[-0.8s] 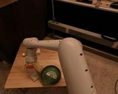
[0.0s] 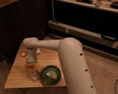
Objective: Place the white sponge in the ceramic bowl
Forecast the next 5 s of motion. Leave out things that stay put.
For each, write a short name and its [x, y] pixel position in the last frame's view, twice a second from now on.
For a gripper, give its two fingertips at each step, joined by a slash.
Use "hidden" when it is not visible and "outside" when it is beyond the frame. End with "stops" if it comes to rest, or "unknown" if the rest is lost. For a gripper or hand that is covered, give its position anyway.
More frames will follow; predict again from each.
robot's right gripper: [38, 72]/[23, 71] [38, 72]/[23, 71] [38, 72]/[23, 71] [38, 72]/[24, 71] [39, 72]/[25, 71] [39, 72]/[25, 70] [39, 72]/[26, 70] [40, 72]/[26, 70] [37, 68]/[23, 71] [35, 67]/[22, 74] [33, 68]/[21, 76]

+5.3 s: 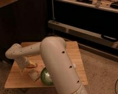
robot's right gripper: [35, 68]/[22, 76] [37, 68]/[25, 75] [37, 69]/[26, 75] [34, 71]/[30, 73] [34, 70]/[31, 71] [35, 68]/[29, 72] [34, 70]/[21, 77] [33, 69]/[21, 78] [33, 69]/[21, 79] [35, 70]/[23, 79] [38, 70]/[25, 77]

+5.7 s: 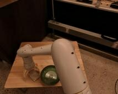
white sponge: [34, 75] [34, 75] [34, 76] [33, 76] [32, 76] [32, 75] [34, 73] [36, 72] [39, 73] [43, 74] [46, 75]
robot's right gripper: [37, 71]/[25, 78] [38, 72]/[25, 79] [36, 73]/[27, 78] [33, 75]/[31, 76] [32, 73]/[32, 74] [33, 72]/[32, 73] [34, 70]/[33, 70] [36, 69]/[35, 69] [41, 69]/[40, 70] [44, 71]/[44, 71] [48, 72]/[47, 73]

